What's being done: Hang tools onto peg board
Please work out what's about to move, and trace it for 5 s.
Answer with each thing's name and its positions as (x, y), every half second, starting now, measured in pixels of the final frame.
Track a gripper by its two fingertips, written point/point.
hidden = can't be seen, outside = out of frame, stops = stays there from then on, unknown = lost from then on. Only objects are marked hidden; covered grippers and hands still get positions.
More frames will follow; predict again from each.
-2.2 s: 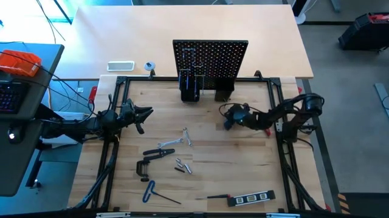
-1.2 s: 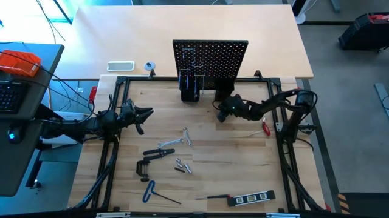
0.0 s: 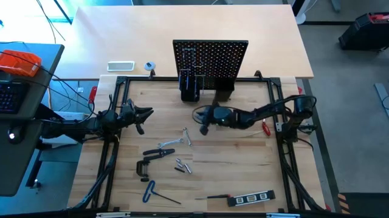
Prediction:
robot's left gripper: (153, 109)/(153, 111) (153, 109)/(154, 111) (153, 110)/(154, 112) (153, 110)/(154, 112) (153, 110)/(154, 112) (153, 109)/(154, 111) (155, 115)/(155, 117) (157, 124)/(157, 126) (159, 143)/(158, 145) (168, 152)/(166, 157) (177, 157)/(175, 164)
robot's right gripper: (194, 114)/(195, 112) (191, 100)/(192, 98) (189, 97)/(190, 95) (188, 98)/(192, 93) (181, 123)/(184, 116) (188, 154)/(189, 146) (188, 164)/(187, 156) (191, 175)/(189, 167) (191, 174)/(192, 165) (195, 177)/(197, 169) (196, 179)/(198, 171)

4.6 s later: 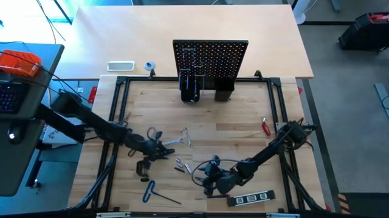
silver socket: (178, 160) (178, 160) (179, 162) (179, 154) (184, 114) hidden hidden hidden hidden hidden hidden
robot's left gripper: (171, 154)/(169, 159) (179, 158)/(177, 164) (181, 161)/(180, 164) (182, 152)/(181, 154) (186, 110)/(187, 112) (191, 94)/(192, 96) (190, 93)/(192, 98) (188, 106)/(189, 111) (182, 147)/(181, 152) (182, 160)/(180, 165) (183, 164)/(181, 169)

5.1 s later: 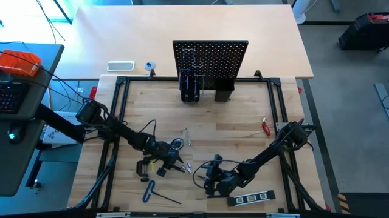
robot's left gripper: (183, 164)/(181, 169) (184, 164)/(181, 169) (184, 165)/(182, 169) (187, 167)/(186, 169) (187, 158)/(186, 160) (193, 143)/(192, 145) (195, 142)/(194, 144) (195, 138)/(194, 140) stops
robot's right gripper: (197, 175)/(200, 167) (197, 175)/(199, 167) (197, 175)/(199, 167) (197, 175)/(199, 167) (194, 173)/(196, 165) (193, 153)/(197, 147) (190, 146)/(195, 140) (190, 142)/(194, 136) (189, 140)/(194, 134) stops

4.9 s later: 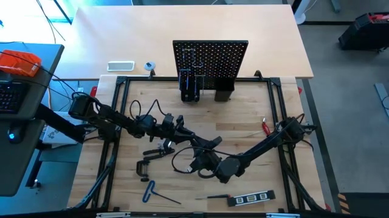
silver socket: hidden (235, 183) (241, 187) (247, 190) stops
robot's left gripper: (195, 136)/(194, 138) (195, 137)/(194, 138) (195, 137)/(194, 138) (195, 137)/(194, 138) (195, 136)/(194, 138) (195, 136)/(195, 138) (196, 131)/(195, 132) (196, 120)/(196, 122) (190, 98)/(191, 100) (188, 93)/(189, 97) (188, 105)/(189, 110)
robot's right gripper: (190, 137)/(192, 134) (189, 135)/(193, 130) (191, 133)/(193, 130) (189, 135)/(192, 131) (189, 135)/(193, 130) (190, 134)/(194, 130) (192, 133)/(196, 129) (197, 132)/(201, 128) (201, 139)/(206, 135) (201, 140)/(206, 136) (202, 146)/(207, 142)

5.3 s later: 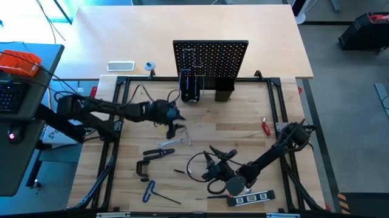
silver socket: (189, 171) (189, 171) (189, 171) (193, 170) (198, 169) (205, 169) (207, 168) (210, 168) (209, 167) (205, 170) (206, 169)
robot's left gripper: (186, 122)/(186, 129) (185, 159)/(182, 165) (191, 167)/(187, 173) (191, 166)/(188, 170) (195, 165)/(193, 169) (198, 162)/(195, 170) (199, 163)/(196, 170) (203, 164)/(200, 172) (209, 160)/(207, 168) (207, 165)/(205, 173) (206, 167)/(204, 172)
robot's right gripper: (204, 151)/(209, 146) (206, 157)/(211, 152) (209, 164)/(213, 159) (209, 165)/(214, 160) (209, 165)/(213, 160) (207, 170)/(209, 163) (213, 170)/(215, 164) (212, 170)/(213, 164) stops

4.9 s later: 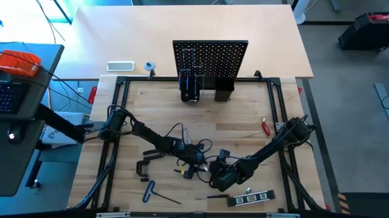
silver socket: (205, 169) (206, 169) (206, 167) (204, 161) (202, 160) (202, 160) (203, 160) (203, 159) (203, 159) (203, 159) (201, 156)
robot's left gripper: (207, 166)/(204, 172) (205, 169)/(205, 171) (206, 166)/(205, 168) (202, 160)/(202, 161) (202, 160)/(201, 161) (202, 159)/(201, 160) (203, 157)/(202, 158) (203, 157)/(202, 158) (202, 158)/(202, 159) (203, 157)/(201, 159) (200, 155)/(198, 157)
robot's right gripper: (209, 169)/(211, 162) (210, 168)/(211, 162) (214, 169)/(216, 163) (206, 168)/(207, 162) (201, 162)/(203, 156) (201, 160)/(202, 158) (199, 162)/(201, 157) (201, 161)/(202, 156) stops

